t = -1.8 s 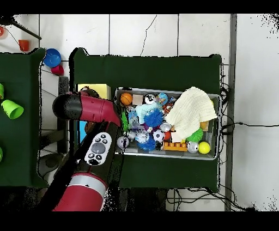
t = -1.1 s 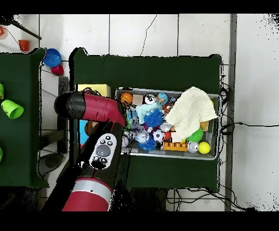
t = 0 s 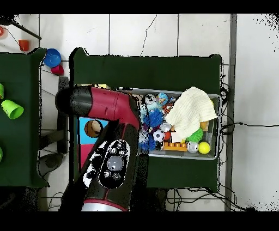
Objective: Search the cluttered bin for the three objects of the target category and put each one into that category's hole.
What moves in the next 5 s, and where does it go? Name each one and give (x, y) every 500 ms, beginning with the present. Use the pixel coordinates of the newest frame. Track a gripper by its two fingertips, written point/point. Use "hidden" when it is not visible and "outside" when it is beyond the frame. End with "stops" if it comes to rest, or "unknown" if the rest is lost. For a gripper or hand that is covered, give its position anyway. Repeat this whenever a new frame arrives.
cream knitted cloth: (191, 113) (191, 113) (191, 113) (191, 113) (191, 113) (191, 113) (191, 113) (193, 113) (194, 112) (195, 112) (183, 118)
gripper: (102, 92)/(109, 98) (102, 91)/(110, 97) (114, 97)/(122, 103) (131, 105)/(138, 110) (142, 110)/(150, 115) (168, 115)/(175, 120) (179, 117)/(186, 122) (181, 116)/(187, 120) (183, 114)/(189, 118) (184, 117)/(184, 117) (169, 130)/(169, 130)

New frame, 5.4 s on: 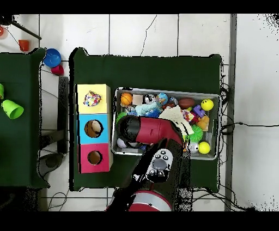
cream knitted cloth: (172, 124) (163, 125) (155, 126) (149, 126) (149, 126) (149, 126) (148, 127) (147, 129) (154, 132) stops
polka-dot cloth: (185, 117) (182, 119) (181, 119) (178, 118) (178, 118) (178, 118) (178, 118) (180, 118) (189, 117) stops
small clear bottle with blue label: (133, 119) (132, 117) (129, 113) (122, 107) stops
gripper: (151, 137)/(151, 137) (142, 137)/(142, 137) (136, 125)/(136, 125) (123, 119)/(127, 123) (124, 119)/(130, 125) (125, 119)/(130, 126) (127, 116)/(132, 123) (145, 114)/(151, 121) (172, 114)/(177, 120) (175, 119)/(181, 125) (171, 117)/(176, 123)

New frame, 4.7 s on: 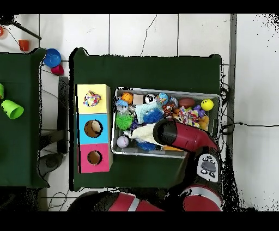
green plastic bowl: hidden hidden (0, 165) (3, 171) (4, 169) (3, 161) (3, 158) (4, 153) (4, 148) (4, 147) (3, 145)
gripper: (173, 118)/(179, 124) (167, 117)/(173, 123) (164, 120)/(170, 127) (167, 121)/(173, 127) (175, 123)/(181, 128) (178, 119)/(184, 125) (180, 118)/(186, 124) (181, 118)/(187, 124) (185, 120)/(191, 126) (183, 121)/(190, 126) (183, 119)/(189, 125)

